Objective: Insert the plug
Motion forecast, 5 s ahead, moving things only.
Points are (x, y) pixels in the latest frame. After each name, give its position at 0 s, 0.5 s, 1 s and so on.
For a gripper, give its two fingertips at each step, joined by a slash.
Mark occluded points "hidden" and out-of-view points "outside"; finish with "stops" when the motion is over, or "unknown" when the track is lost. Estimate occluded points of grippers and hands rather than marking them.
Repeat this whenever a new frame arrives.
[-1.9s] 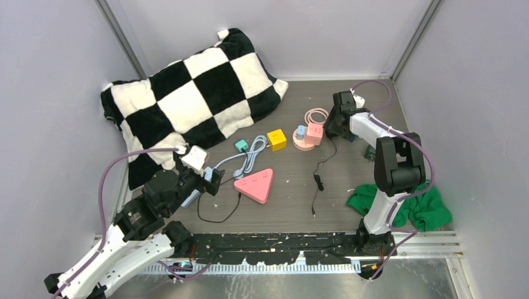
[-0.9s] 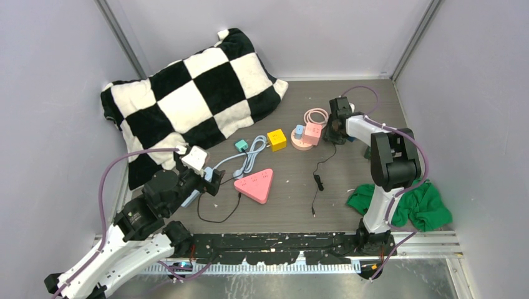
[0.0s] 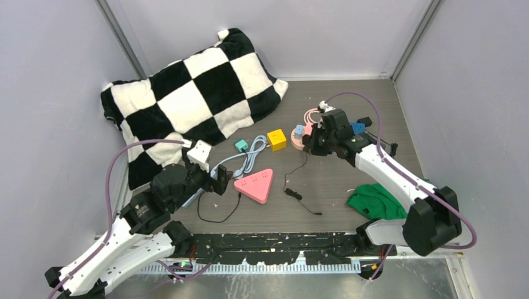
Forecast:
black power adapter with cord: (308, 143) (279, 150) (256, 156) (247, 159) (246, 161) (243, 164) (242, 167) (243, 166) (244, 166) (246, 165) (253, 162)
robot's left gripper: (211, 158)/(233, 171) (231, 163)/(249, 177) (238, 157)/(252, 182) (245, 148)/(258, 172) (247, 154)/(253, 163) (241, 158)/(246, 167) (242, 162)/(247, 171) (241, 164)/(246, 173) stops
robot's right gripper: (306, 149)/(306, 149) (273, 156)/(273, 156) (259, 167)/(259, 167) (251, 170)/(251, 170) (251, 171)/(252, 170) (264, 154)/(273, 153) (246, 159)/(259, 159) (240, 163)/(250, 162) (237, 166)/(247, 165) (237, 169)/(247, 167) (240, 173)/(247, 172)

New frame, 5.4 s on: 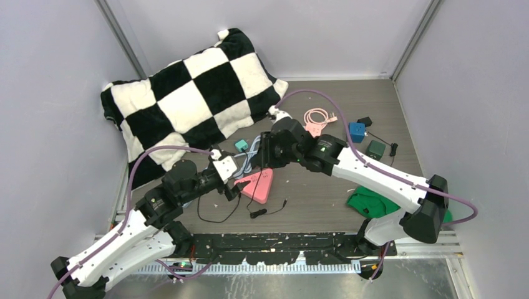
black power adapter with cord: (259, 159) (330, 135) (327, 127) (321, 126) (316, 125) stops
robot's left gripper: (236, 155)/(250, 180) (220, 143)/(243, 160) (210, 144)/(234, 161) (207, 144)/(232, 161) (208, 144)/(232, 161) (208, 144)/(232, 161) (208, 145)/(232, 162) (209, 145)/(233, 162) (210, 145)/(234, 163) (215, 149)/(238, 165) (212, 162)/(235, 168)
robot's right gripper: (256, 161)/(263, 160) (326, 135)/(334, 137) (327, 128)/(336, 129) (316, 126)/(324, 128) (314, 124)/(321, 126) (314, 124)/(321, 126) (313, 125)/(320, 128) (314, 124)/(320, 126) (311, 117)/(334, 123) (300, 139)/(323, 146) (259, 171)/(276, 174)

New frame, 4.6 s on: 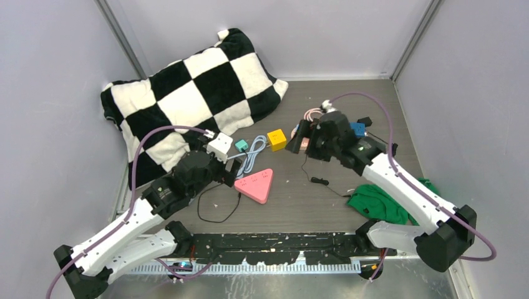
robot's left gripper: (217, 152)/(239, 165) (206, 162)/(229, 167) (197, 160)/(221, 165) (201, 162)/(224, 168) (200, 162)/(223, 167) (192, 160)/(215, 163) (193, 160)/(216, 163) (205, 163)/(228, 168) (207, 160)/(232, 169) (202, 160)/(228, 170) (202, 160)/(227, 171)
robot's right gripper: (287, 148)/(308, 153) (258, 178)/(275, 181) (258, 187)/(270, 189) (283, 183)/(294, 182) (275, 184)/(284, 183) (247, 207)/(255, 204) (265, 199)/(274, 197) (280, 184)/(293, 183) (289, 149)/(307, 149) (275, 140)/(294, 138) (270, 134)/(289, 132)

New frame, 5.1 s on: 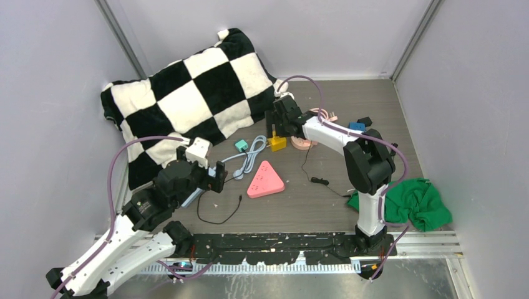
yellow cube plug adapter: (277, 141) (278, 141) (284, 144) (271, 157) (261, 166) (258, 170) (256, 172) (253, 175) (250, 176) (252, 174) (265, 164)
robot's left gripper: (202, 160)/(227, 171) (202, 160)/(227, 171) (205, 162)/(230, 172) (222, 170)/(242, 173) (240, 175)/(258, 176) (247, 173)/(260, 173) (250, 171)/(260, 175) (242, 167)/(252, 180) (240, 170)/(249, 185) (239, 169)/(248, 184) (230, 162)/(248, 180)
robot's right gripper: (269, 135)/(288, 132) (271, 141)/(290, 137) (278, 145)/(292, 140) (271, 162)/(281, 149) (259, 176)/(266, 158) (256, 183)/(263, 164) (257, 184)/(272, 159) (266, 154)/(289, 149) (248, 161)/(267, 168) (239, 173)/(252, 178) (268, 149)/(281, 150)

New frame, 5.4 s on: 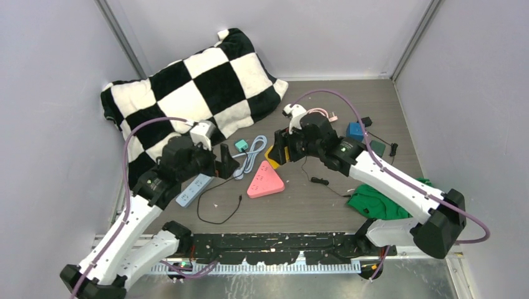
yellow cube plug adapter: (276, 155) (271, 163) (267, 164) stops
robot's left gripper: (216, 156)/(238, 163) (207, 163)/(228, 161) (195, 162)/(218, 159) stops
robot's right gripper: (270, 155)/(284, 148) (262, 164)/(273, 155) (259, 166)/(269, 156) (259, 168)/(268, 158) (257, 166)/(265, 155) stops

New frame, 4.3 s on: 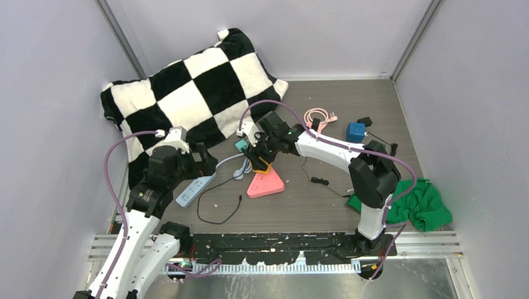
robot's right gripper: (255, 168)/(261, 155) (255, 168)/(261, 154) (257, 168)/(263, 155) (257, 168)/(262, 155) (257, 168)/(262, 154) (256, 168)/(261, 154) (256, 168)/(261, 155) (257, 169)/(263, 155) (257, 170)/(264, 157) (257, 170)/(264, 157) (265, 177)/(276, 160)

